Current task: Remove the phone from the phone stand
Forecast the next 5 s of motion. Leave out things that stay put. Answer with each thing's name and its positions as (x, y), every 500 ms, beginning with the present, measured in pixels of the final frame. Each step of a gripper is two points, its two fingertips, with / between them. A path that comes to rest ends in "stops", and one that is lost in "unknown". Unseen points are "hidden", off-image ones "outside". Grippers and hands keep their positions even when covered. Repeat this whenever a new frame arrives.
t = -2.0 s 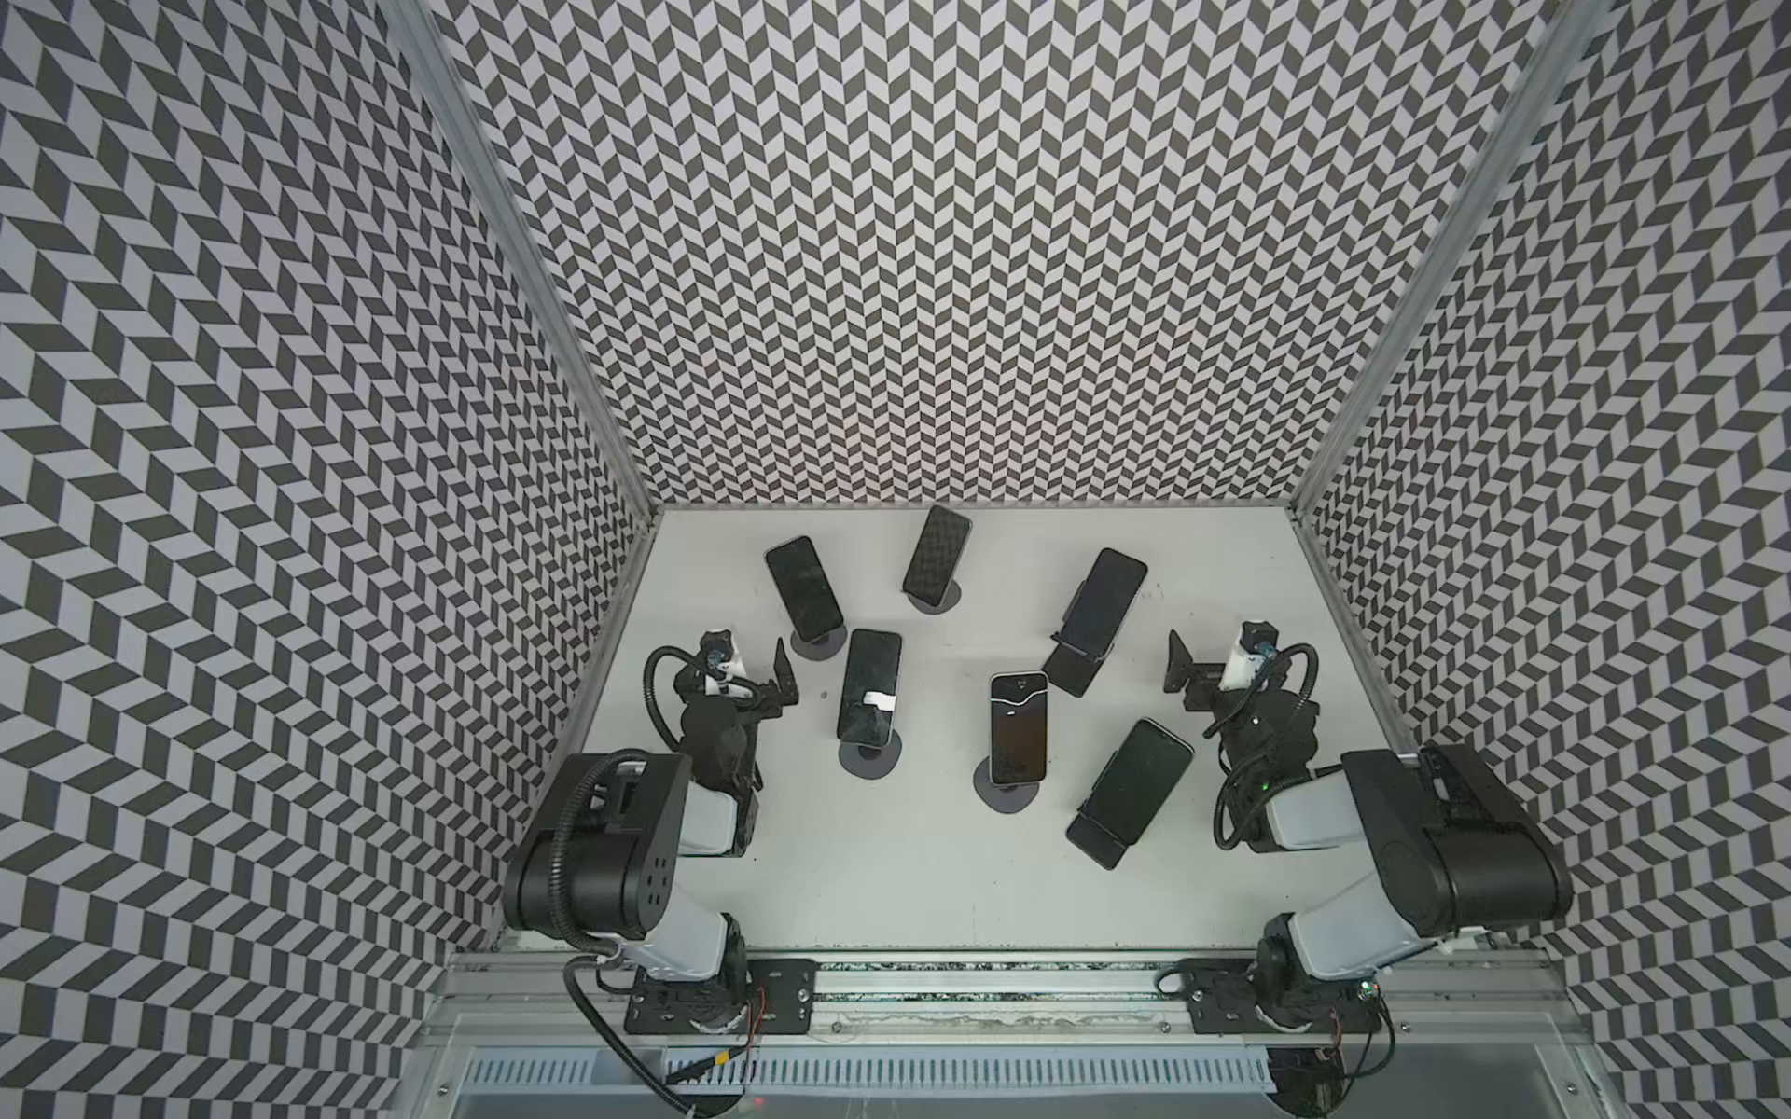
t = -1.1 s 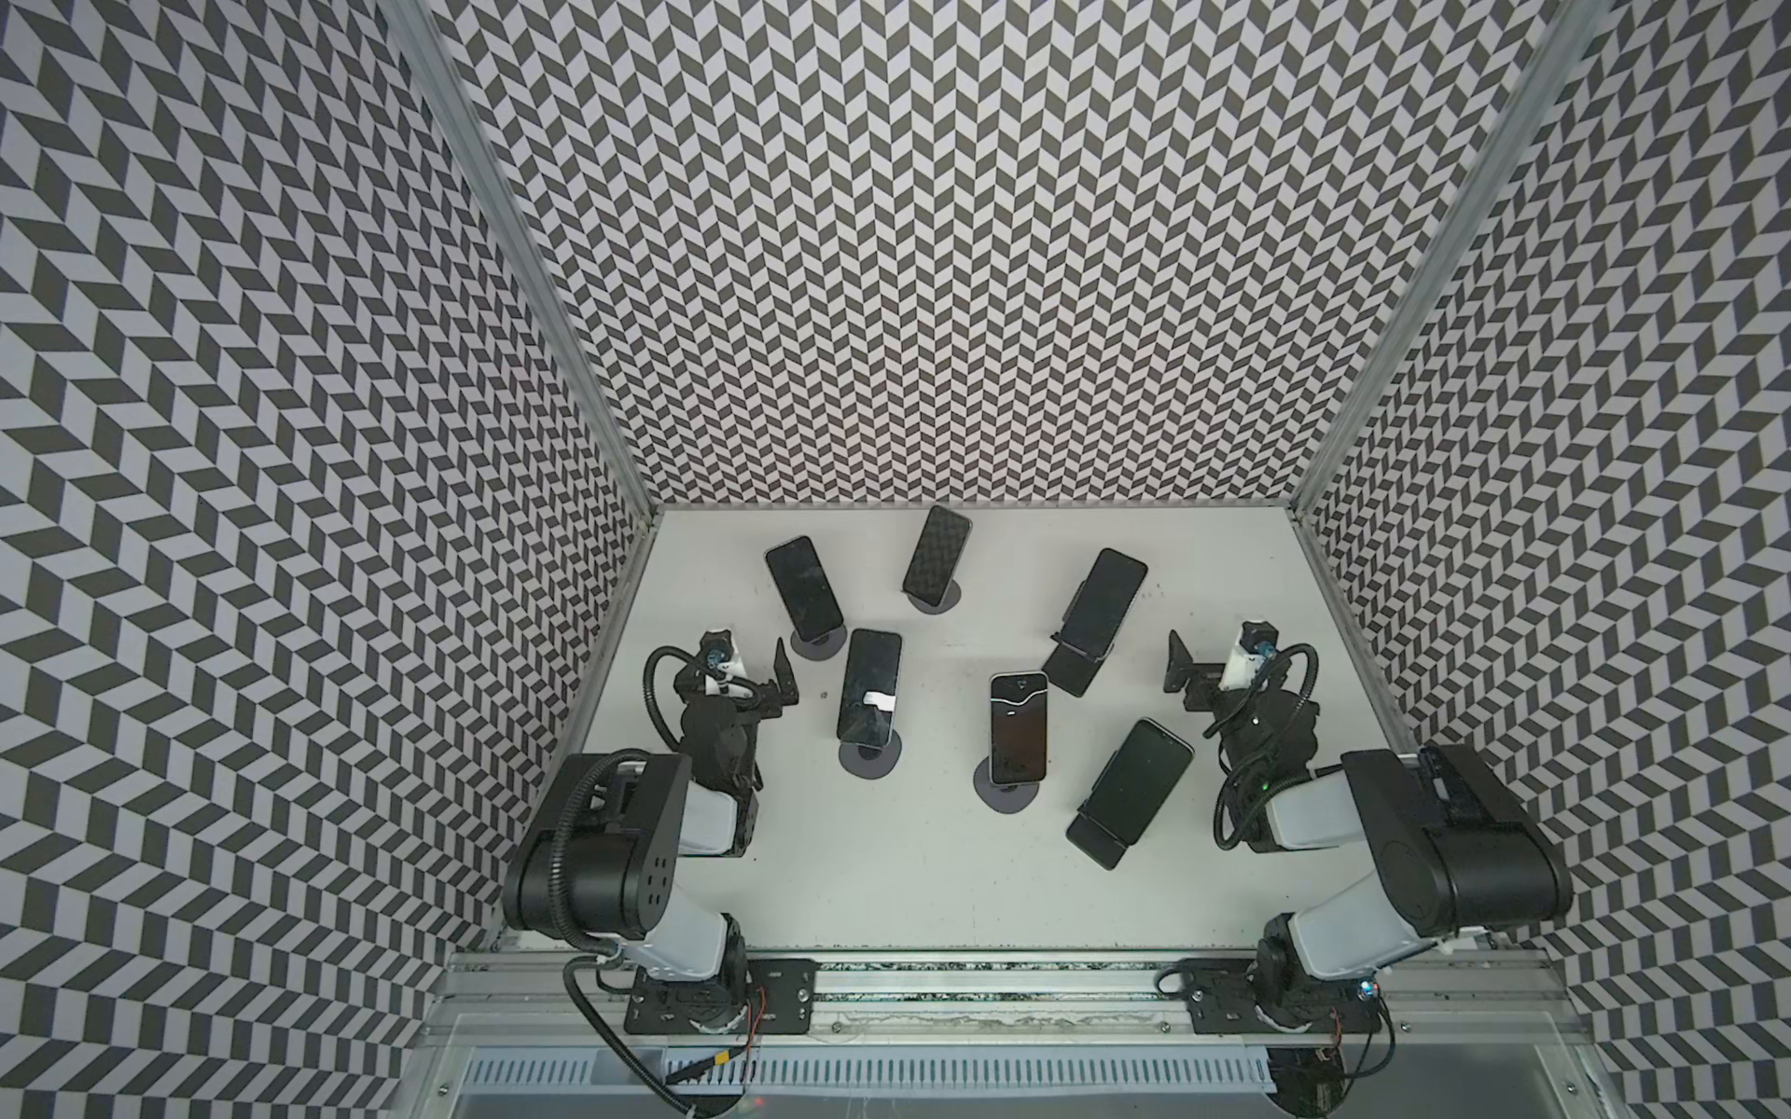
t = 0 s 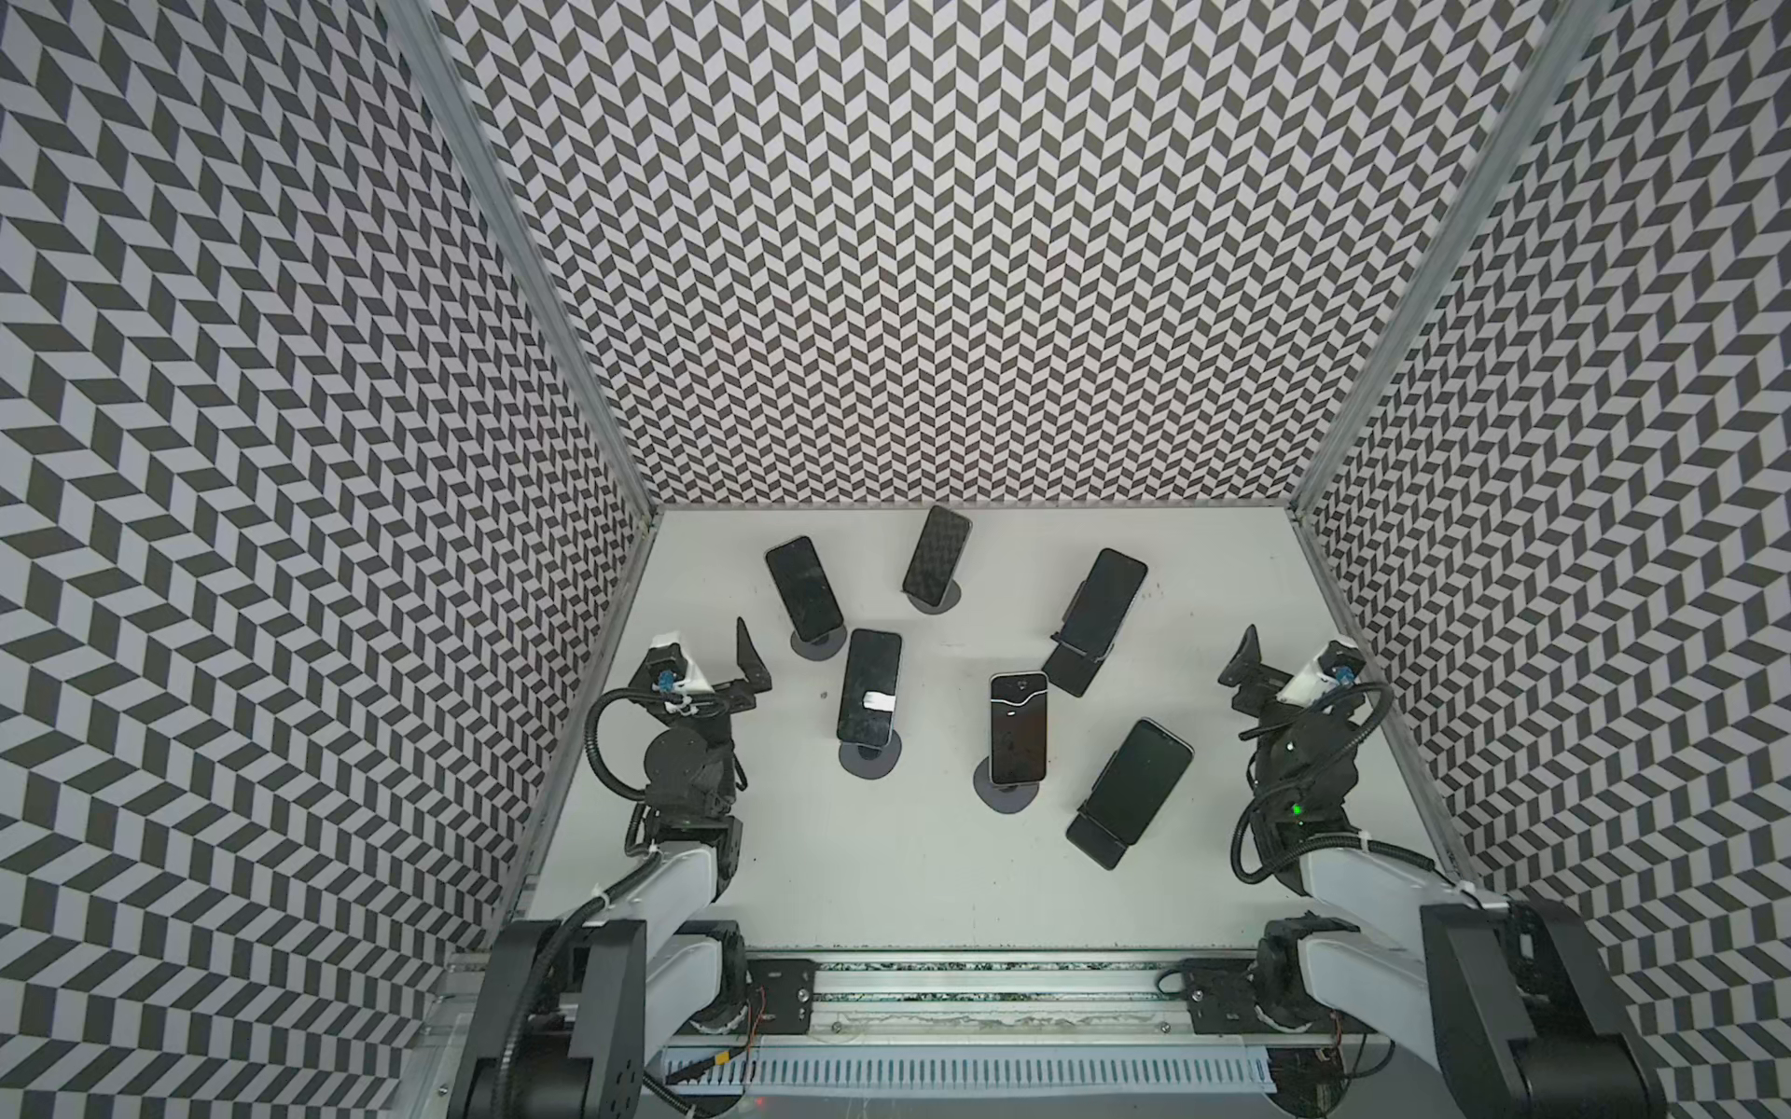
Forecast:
robot's left gripper: (660, 638)/(737, 620) (650, 569)/(733, 555) (731, 538)/(806, 547) (794, 590)/(857, 604) (806, 635)/(871, 663) (829, 671)/(889, 708) (833, 679)/(892, 709) (840, 682)/(898, 703) (849, 684)/(906, 704) (871, 693)/(926, 723) (875, 694)/(931, 724)
robot's right gripper: (1250, 627)/(1324, 654) (1272, 569)/(1338, 597) (1221, 551)/(1271, 562) (1126, 596)/(1170, 598) (1013, 651)/(1064, 644) (974, 691)/(1033, 679) (981, 692)/(1047, 680) (987, 698)/(1053, 689) (984, 715)/(1050, 710) (988, 716)/(1053, 713) (991, 701)/(1057, 699)

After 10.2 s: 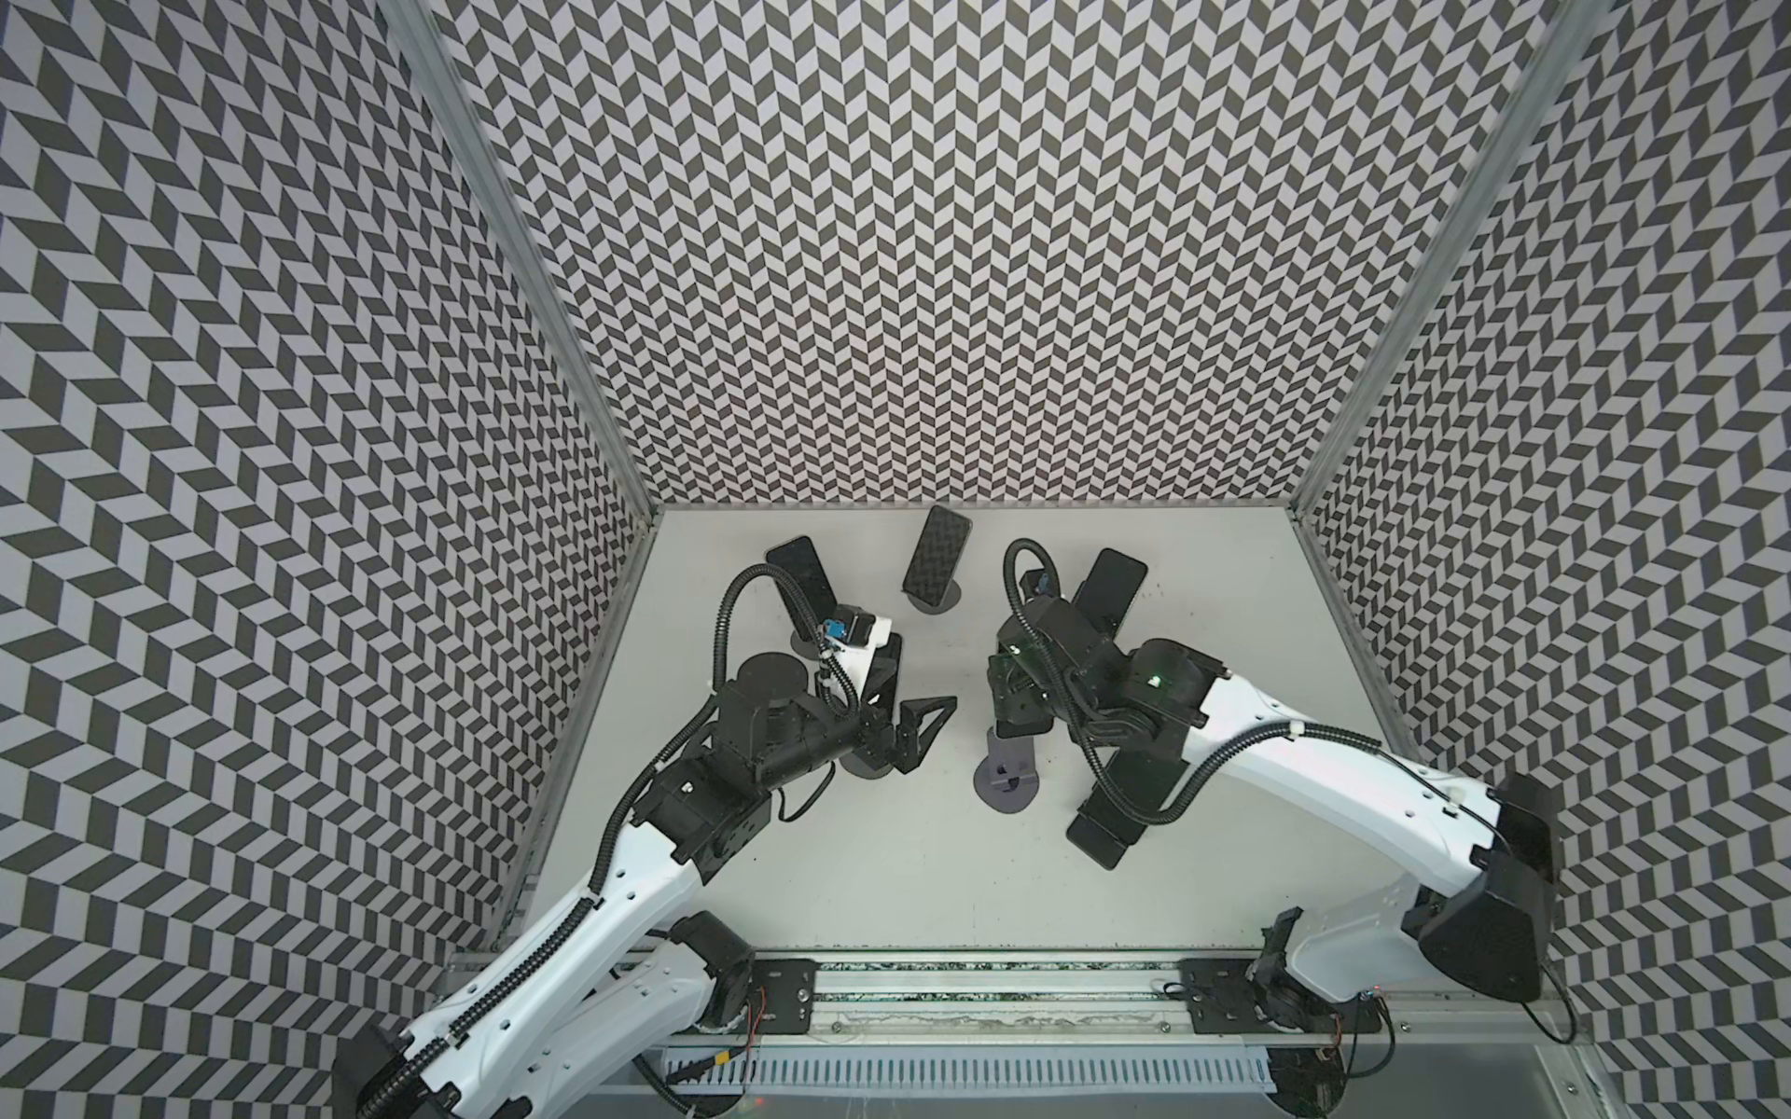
black phone with reddish reflection: (1024, 685) (1054, 665) (1117, 638) (1173, 632) (1197, 630) (1195, 624) (1194, 617) (1200, 612) (1206, 607) (1203, 619) (1200, 631)
robot's left gripper: (897, 666)/(953, 702) (913, 653)/(969, 690) (937, 646)/(992, 688) (969, 630)/(1023, 677) (989, 604)/(1047, 650) (1007, 562)/(1068, 605) (990, 548)/(1051, 592) (974, 531)/(1034, 575) (961, 517)/(1022, 564) (953, 524)/(1013, 570) (943, 518)/(1004, 569)
robot's right gripper: (994, 673)/(1050, 664) (1024, 658)/(1083, 649) (1087, 621)/(1150, 618) (1160, 619)/(1226, 620) (1163, 616)/(1227, 618) (1165, 606)/(1226, 611) (1169, 594)/(1227, 597) (1174, 567)/(1229, 574) (1182, 592)/(1233, 604) (1170, 612)/(1218, 625) (1175, 615)/(1221, 630)

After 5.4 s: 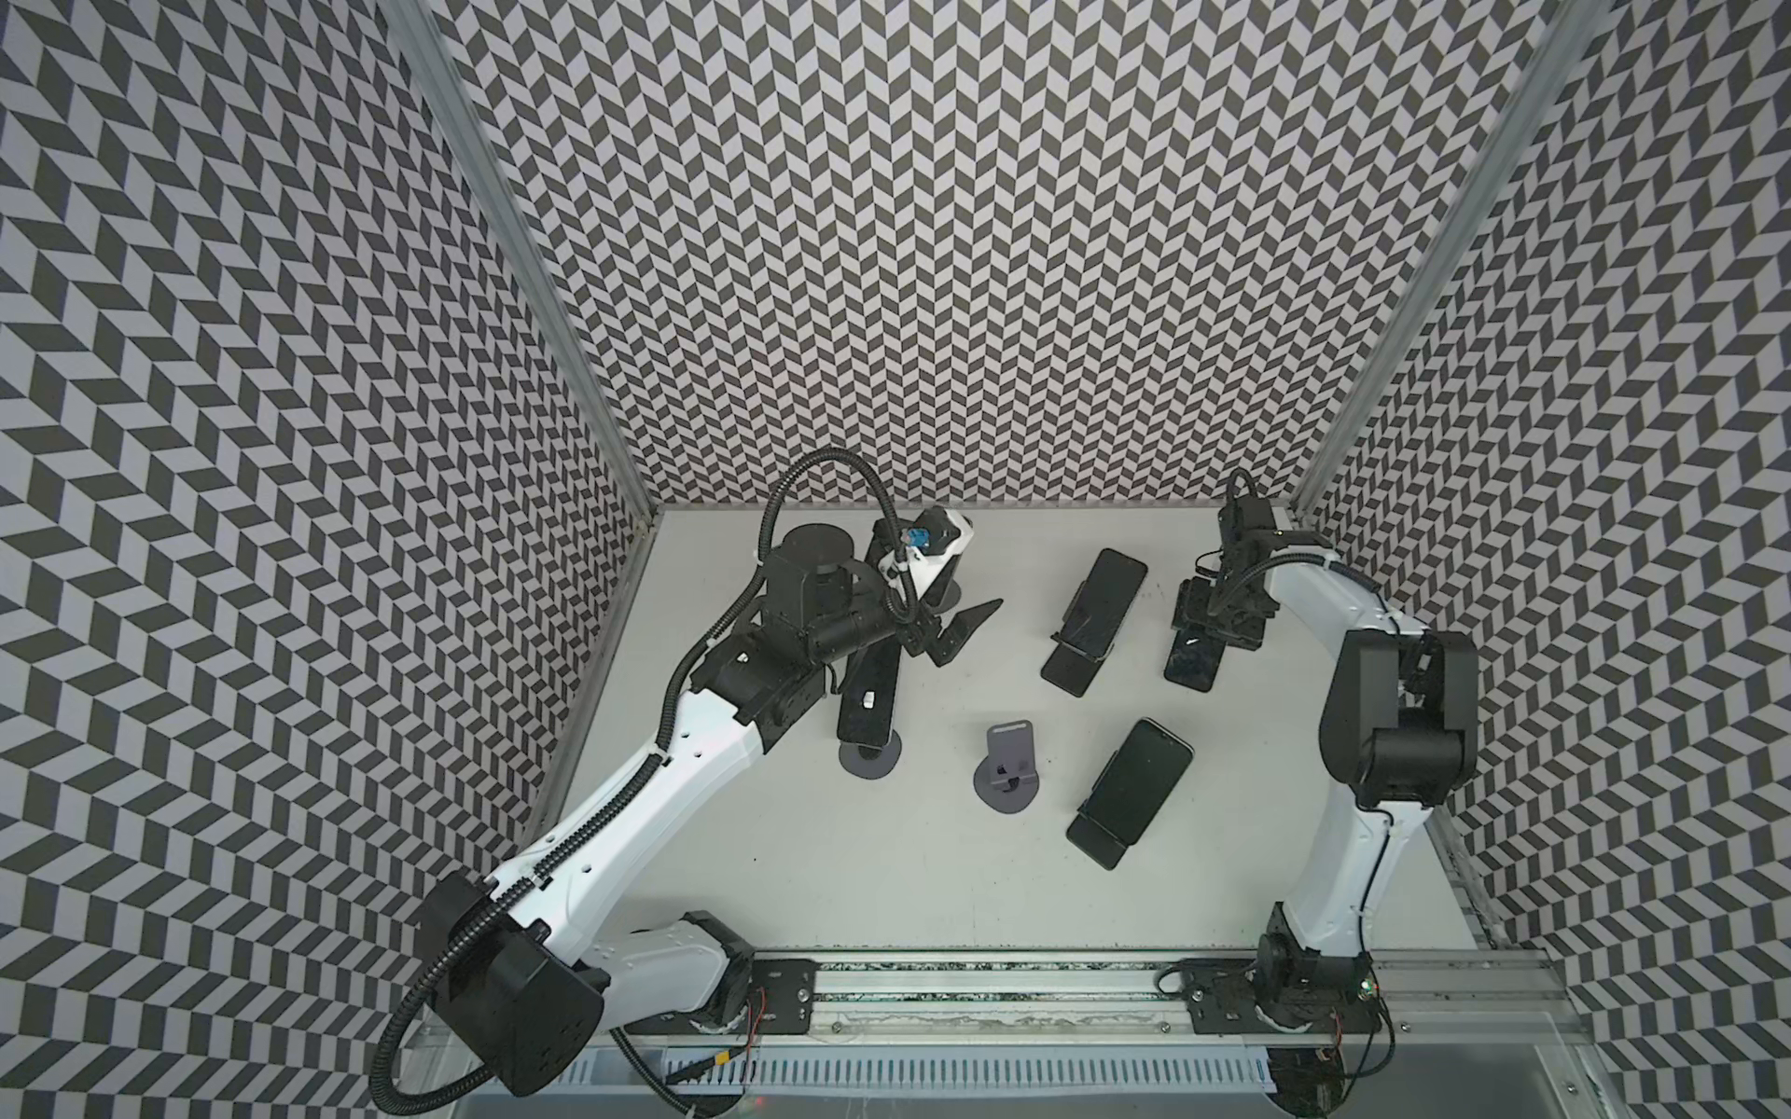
robot's left gripper: (947, 534)/(999, 601) (996, 567)/(1034, 640) (1000, 568)/(1037, 642) (998, 572)/(1035, 645) (999, 573)/(1035, 647) (997, 573)/(1035, 646) (990, 566)/(1032, 638) (985, 559)/(1030, 635) (977, 566)/(1026, 647) (918, 577)/(979, 646) (859, 597)/(929, 652)
robot's right gripper: (1178, 624)/(1224, 639) (1175, 640)/(1221, 654) (1182, 642)/(1228, 656) (1183, 645)/(1228, 660) (1182, 626)/(1226, 640) (1182, 607)/(1226, 620) (1179, 604)/(1229, 618) (1174, 600)/(1231, 617) (1181, 572)/(1241, 591) (1151, 536)/(1215, 554) (1098, 558)/(1164, 570)

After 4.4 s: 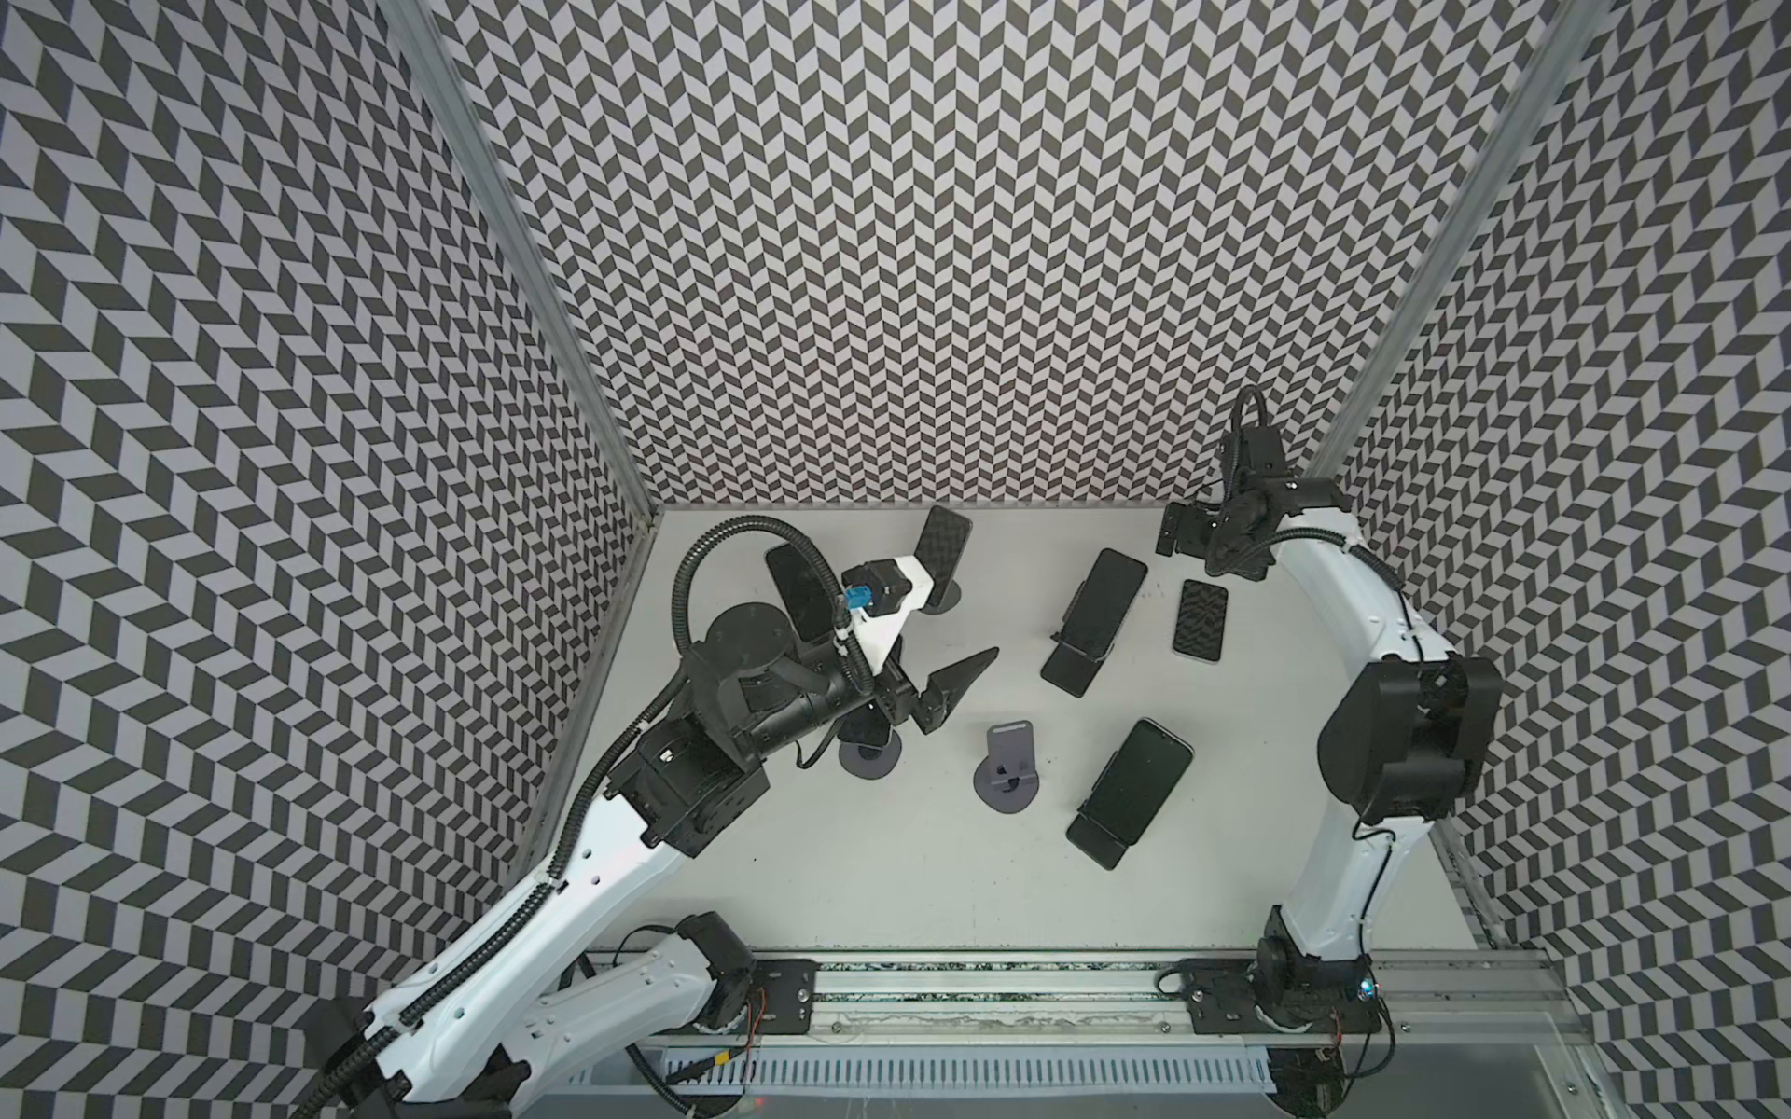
robot's left gripper: (935, 574)/(993, 648) (861, 592)/(931, 649) (876, 627)/(940, 674) (835, 615)/(904, 631) (763, 652)/(841, 658) (767, 689)/(846, 699) (807, 671)/(877, 675) (825, 659)/(888, 667) (831, 651)/(894, 662) stops
robot's right gripper: (1160, 541)/(1224, 560) (1099, 544)/(1166, 556) (1146, 600)/(1209, 617) (1100, 627)/(1158, 632) (883, 650)/(946, 644) (880, 645)/(945, 641) (971, 645)/(1033, 637) (974, 656)/(1033, 649) (970, 648)/(1026, 637) (976, 627)/(1030, 617) (955, 601)/(1008, 587)

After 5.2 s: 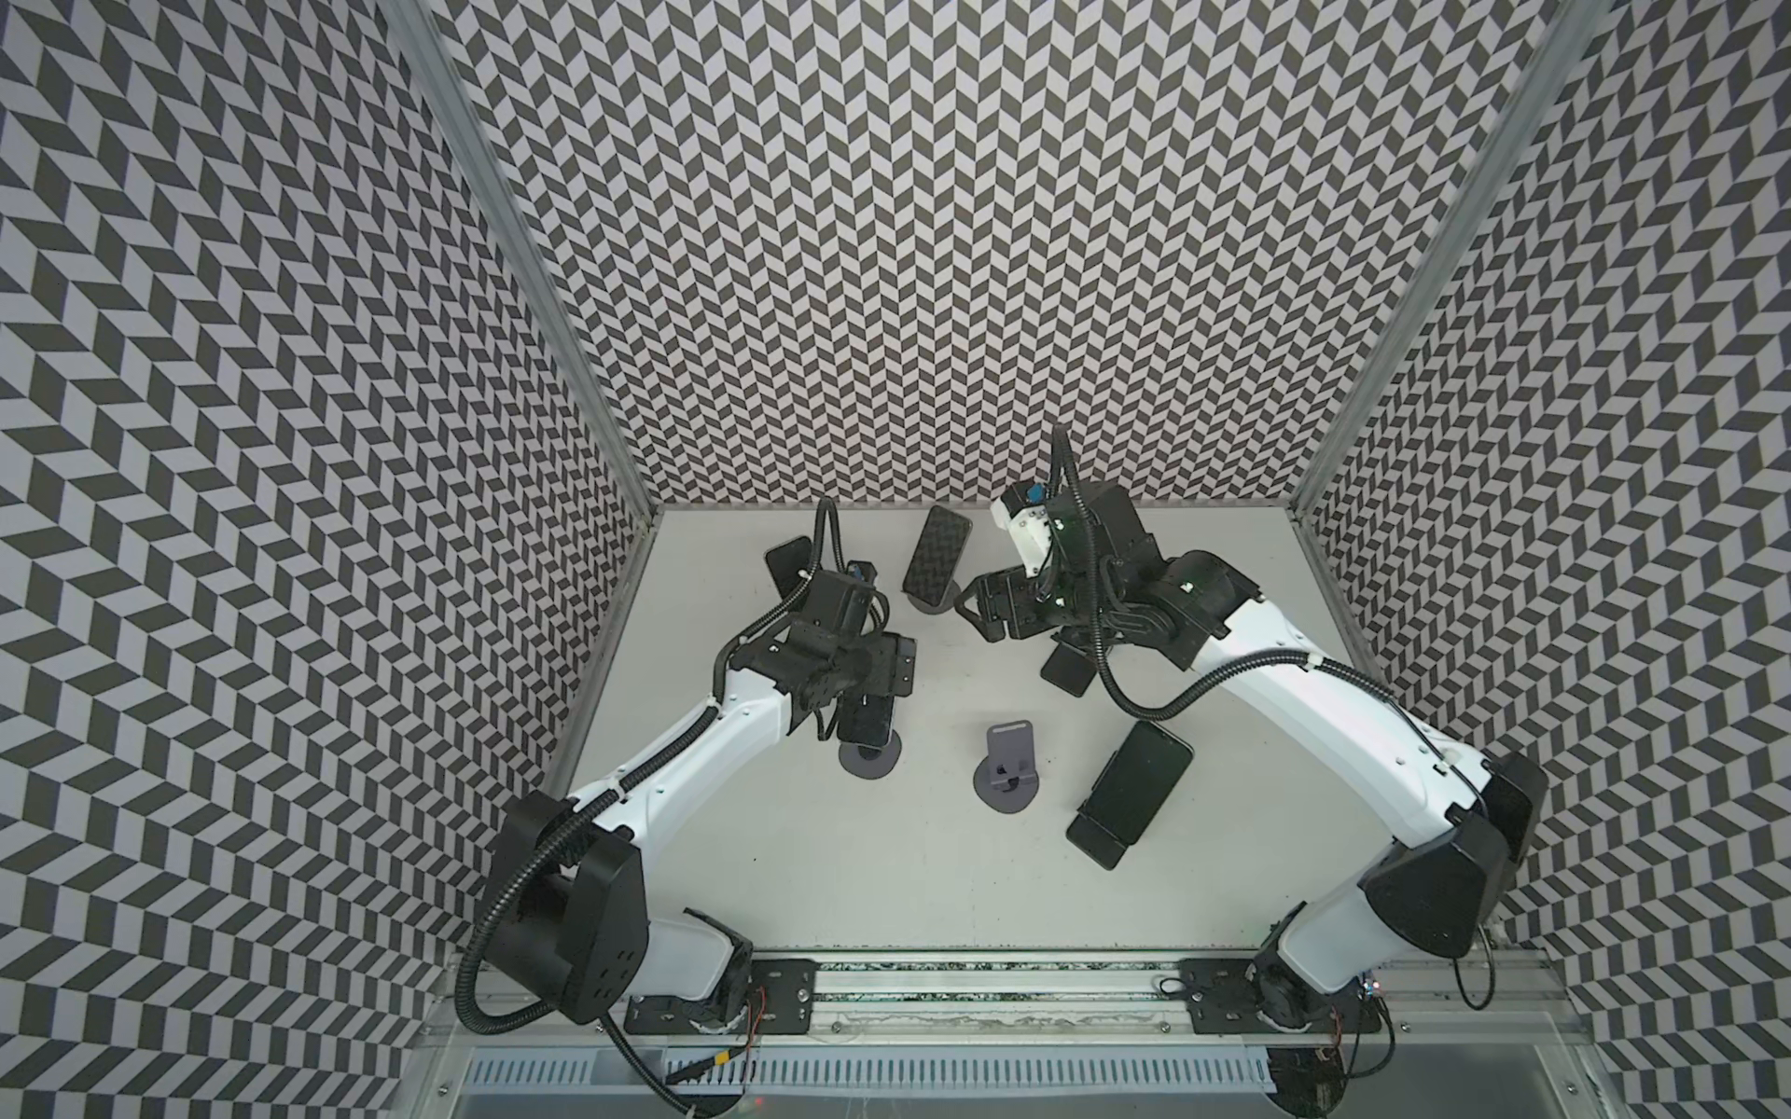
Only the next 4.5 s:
robot's right gripper: (957, 603)/(1010, 587) (961, 624)/(1013, 608) (963, 630)/(1015, 614) (964, 636)/(1015, 621) (964, 636)/(1015, 621) (963, 637)/(1014, 621) (961, 638)/(1012, 622) (959, 640)/(1009, 624) stops

